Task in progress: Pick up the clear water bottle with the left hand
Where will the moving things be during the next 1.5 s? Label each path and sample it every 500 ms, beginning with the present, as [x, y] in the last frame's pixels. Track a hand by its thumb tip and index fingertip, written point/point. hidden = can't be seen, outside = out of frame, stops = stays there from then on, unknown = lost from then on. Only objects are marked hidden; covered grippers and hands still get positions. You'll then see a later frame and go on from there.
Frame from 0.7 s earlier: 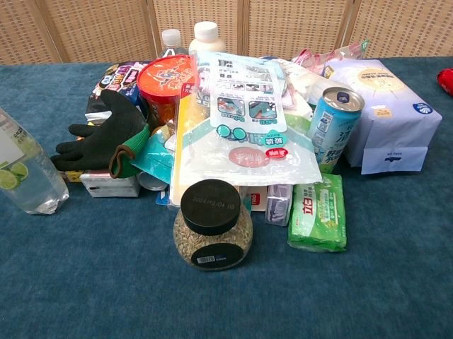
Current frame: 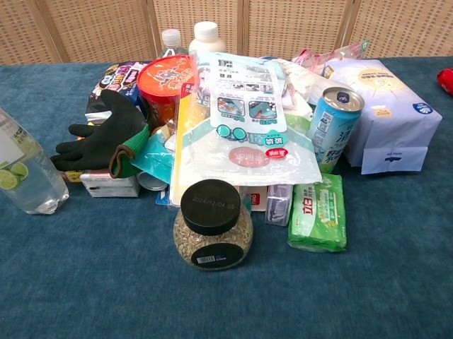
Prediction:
clear water bottle with lime label: [23, 162] [23, 162] [10, 170] hidden
robot hand: outside outside [6, 113]/[16, 90] [1, 138]/[8, 116]

